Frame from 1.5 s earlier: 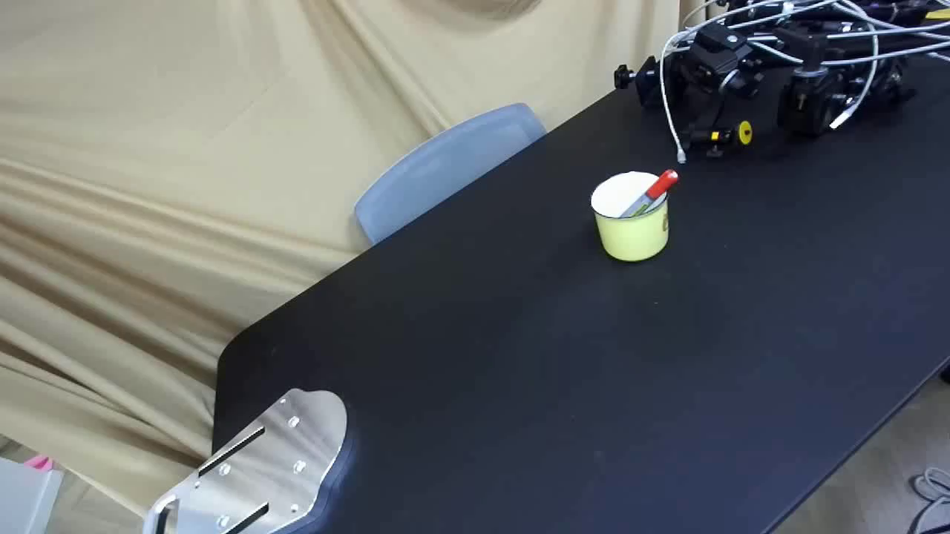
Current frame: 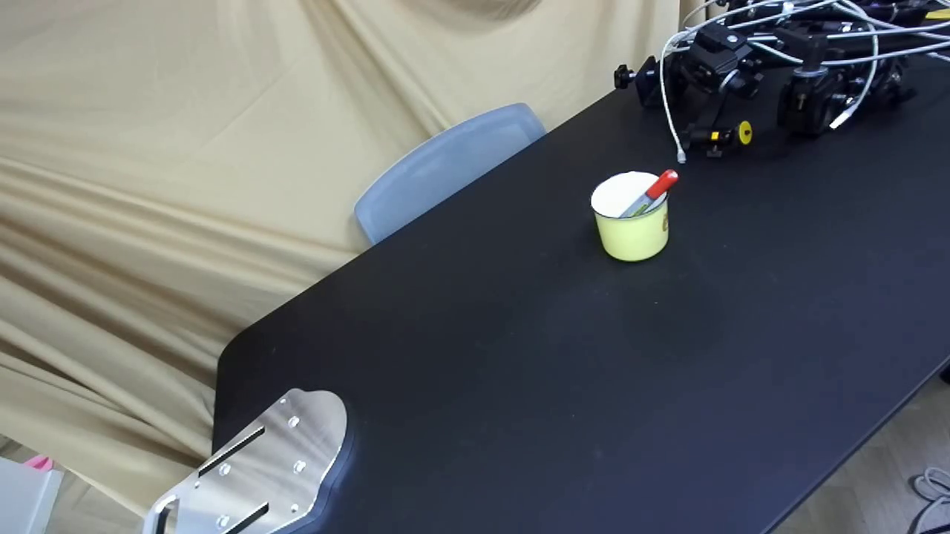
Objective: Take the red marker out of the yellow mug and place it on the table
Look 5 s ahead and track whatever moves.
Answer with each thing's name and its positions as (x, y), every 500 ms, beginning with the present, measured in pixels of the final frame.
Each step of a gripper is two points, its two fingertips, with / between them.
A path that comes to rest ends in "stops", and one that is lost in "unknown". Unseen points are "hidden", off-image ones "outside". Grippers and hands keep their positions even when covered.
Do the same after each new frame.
red-capped marker: (641, 203) (641, 203) (641, 203) (641, 203) (641, 203) (641, 203) (638, 204) (631, 201) (629, 144) (666, 95) (725, 106)
black robot gripper: outside (739, 102)/(773, 80) (703, 139)/(735, 114) (678, 166)/(708, 140) (665, 183)/(693, 157) (659, 186)/(683, 163) (658, 184)/(671, 171) (656, 174)/(664, 167) (656, 113)/(663, 105) (695, 67)/(703, 61) (758, 83)/(765, 77)

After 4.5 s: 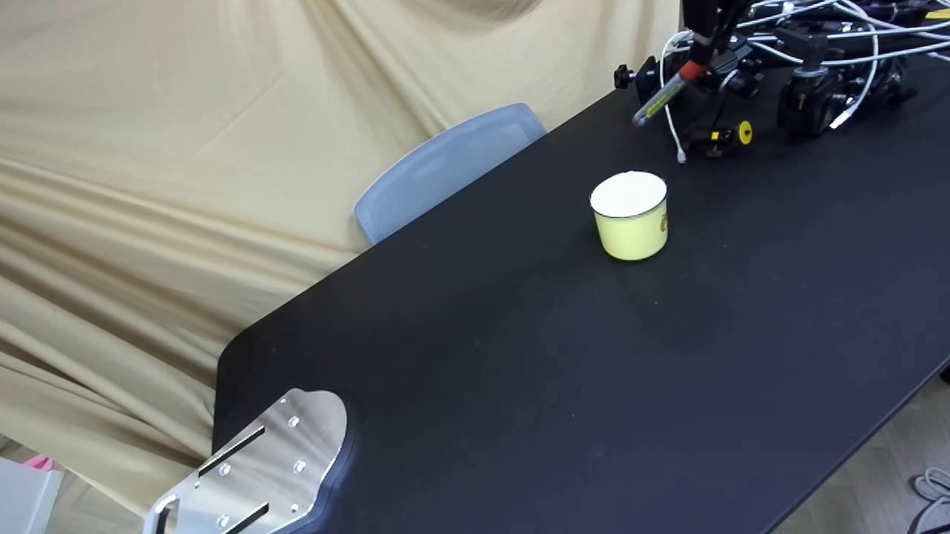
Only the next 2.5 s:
red-capped marker: (668, 92) (729, 107) (708, 132) (698, 191) (708, 202) (730, 218)
black robot gripper: (698, 64)/(705, 58) (762, 85)/(769, 79) (736, 113)/(744, 107) (726, 176)/(734, 168) (735, 190)/(744, 181) (747, 194)/(787, 171)

